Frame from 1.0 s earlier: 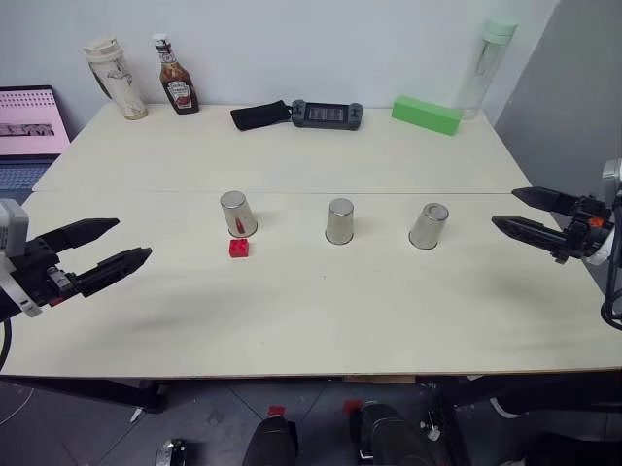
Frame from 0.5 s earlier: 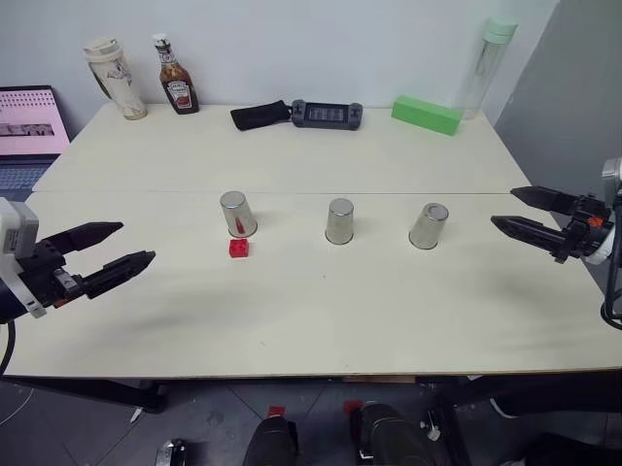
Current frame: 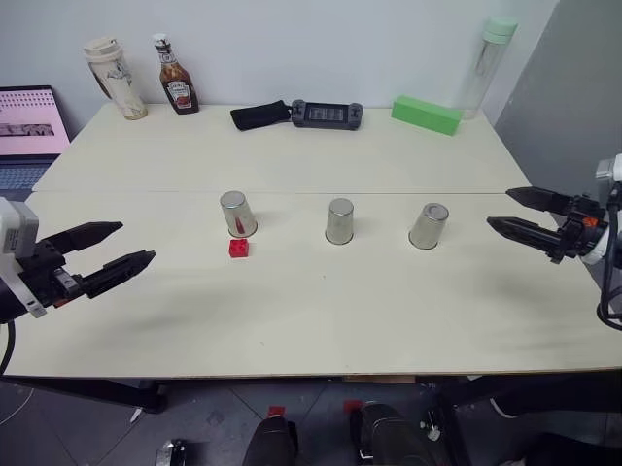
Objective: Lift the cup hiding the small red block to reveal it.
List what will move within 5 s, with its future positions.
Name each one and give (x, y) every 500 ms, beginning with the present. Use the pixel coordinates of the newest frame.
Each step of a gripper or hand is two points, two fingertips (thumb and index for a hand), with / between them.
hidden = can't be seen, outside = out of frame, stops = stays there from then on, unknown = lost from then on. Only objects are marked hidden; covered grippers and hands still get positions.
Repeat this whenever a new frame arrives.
steel cup: (239, 215) (239, 215) (237, 217) (229, 230) (282, 210) (326, 227) (326, 227) (328, 226) (328, 226) (335, 218) (346, 204)
steel cup: (339, 221) (339, 221) (339, 221) (339, 221) (281, 241) (225, 225) stops
left gripper: (123, 224)/(155, 253) (123, 226)/(155, 255) (123, 228)/(156, 256) (123, 235)/(156, 261) (123, 237)/(156, 263) (127, 239)/(159, 265) (215, 242)/(241, 270) (269, 235)/(296, 262) (264, 236)/(292, 263) stops
right gripper: (505, 192)/(487, 219) (501, 191)/(482, 219) (500, 192)/(481, 220) (496, 195)/(473, 220) (494, 193)/(470, 220) (488, 190)/(470, 218) (428, 178)/(406, 207) (351, 173)/(320, 190) (335, 187)/(308, 208) (337, 187)/(312, 209) (347, 176)/(324, 199)
hand on the left: outside outside (395, 152)/(371, 150) (244, 230)/(213, 232) (296, 208)/(265, 209) (361, 192)/(334, 189) outside outside outside outside outside
hand on the right: outside outside outside (322, 210)/(303, 219) (272, 222)/(256, 237) (177, 135)/(149, 150) outside outside outside outside outside

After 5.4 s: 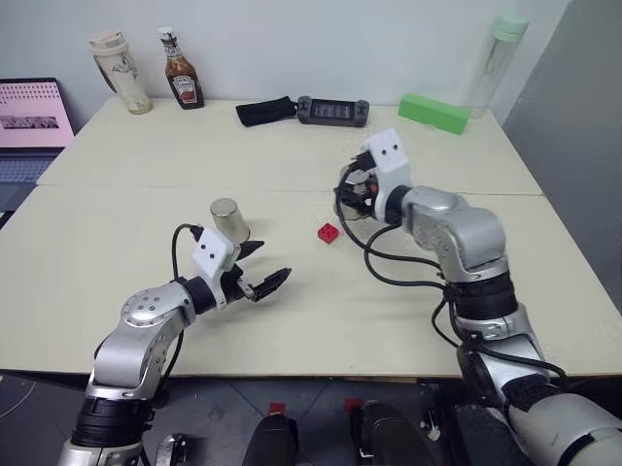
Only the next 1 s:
steel cup: (355, 193) (371, 219) (361, 240)
right gripper: (356, 167)/(333, 190) (375, 194)/(352, 214) (383, 187)/(351, 214)

